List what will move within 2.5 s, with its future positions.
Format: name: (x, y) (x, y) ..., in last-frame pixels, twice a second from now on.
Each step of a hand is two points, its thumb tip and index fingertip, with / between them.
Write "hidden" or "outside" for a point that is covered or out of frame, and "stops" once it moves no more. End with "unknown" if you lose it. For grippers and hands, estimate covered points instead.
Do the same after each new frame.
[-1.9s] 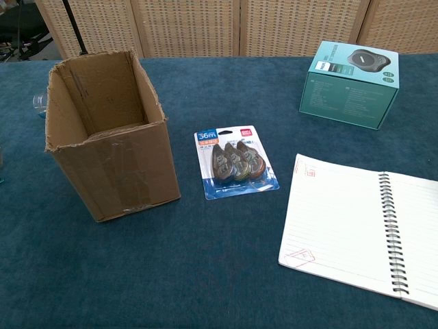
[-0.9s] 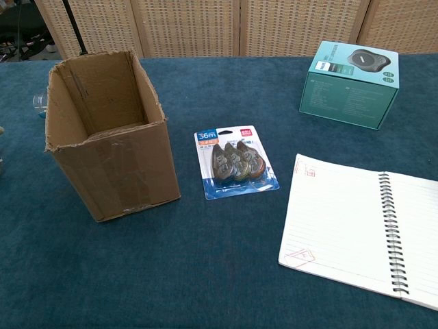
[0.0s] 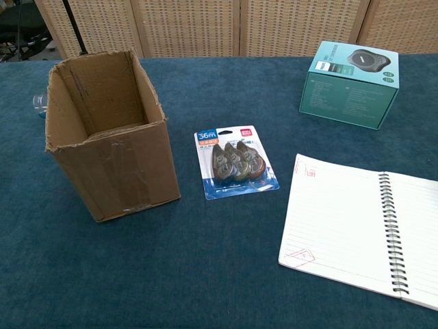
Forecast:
teal binder clip: hidden (1, 19) (35, 30) (79, 40) (140, 121) (138, 122)
left robot hand: outside (3, 34)/(8, 8) (38, 45)/(42, 20) (83, 54)/(88, 32) (81, 55)/(92, 0) outside

